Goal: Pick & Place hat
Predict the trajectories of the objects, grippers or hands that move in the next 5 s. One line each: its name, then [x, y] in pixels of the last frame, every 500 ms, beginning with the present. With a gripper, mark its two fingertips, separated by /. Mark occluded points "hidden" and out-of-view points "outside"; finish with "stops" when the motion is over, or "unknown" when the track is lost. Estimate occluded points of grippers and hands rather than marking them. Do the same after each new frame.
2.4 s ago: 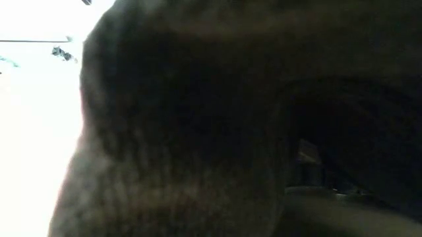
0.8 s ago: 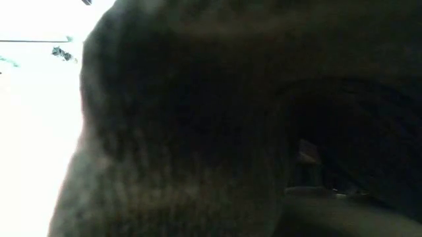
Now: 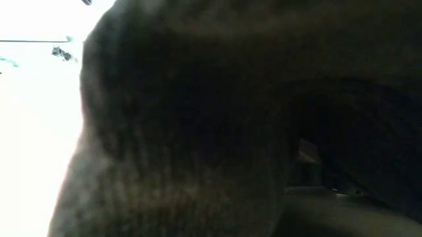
robot's right gripper: outside outside outside outside outside outside outside [293, 24]/[292, 27] [294, 55]/[293, 58] [273, 83]/[269, 91] [259, 112]/[257, 117]

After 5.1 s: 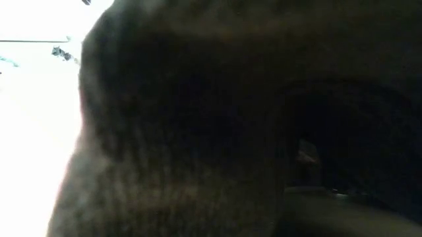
robot's right gripper: [259, 112]/[258, 117] [263, 109]/[263, 110] [245, 47]/[245, 47] [230, 56]/[230, 57] [227, 82]/[228, 82] [224, 106]/[224, 106] [224, 110]/[227, 112] [213, 97]/[218, 102] [211, 36]/[213, 54] outside outside

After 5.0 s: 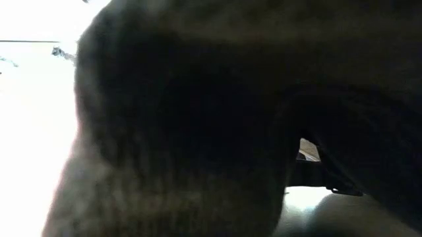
dark gray hat: [247, 121] [247, 121] [247, 121] [247, 121] [244, 123] [242, 105] [241, 74] [239, 42] [231, 48] [219, 80] [206, 111]
robot's right gripper: outside outside outside outside/[294, 46] [377, 80]/[307, 113] [338, 100]/[335, 102] [318, 43]/[317, 45] outside [213, 33]/[213, 33] [216, 68]/[216, 68] [215, 102]/[215, 102]

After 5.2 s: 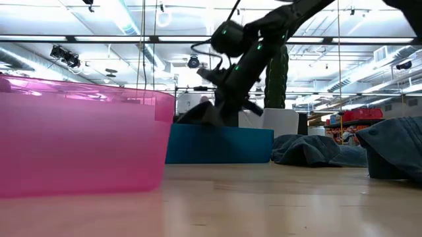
robot's right gripper: [212, 120]/[212, 120] [210, 139]/[210, 139] [205, 121]/[208, 123] [188, 89]/[196, 96] [160, 43]/[168, 53] [141, 36]/[153, 47] [177, 29]/[180, 34] outside outside outside [345, 8]/[345, 9]

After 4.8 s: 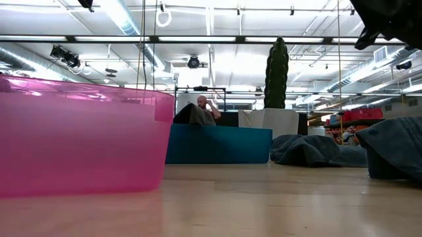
robot's left gripper: outside outside outside outside outside outside [149, 37]/[149, 37] [105, 35]/[104, 34] [113, 54]/[111, 52] [90, 91]/[85, 94] [97, 108]/[94, 113]
robot's right gripper: outside [332, 58]/[331, 58] stops

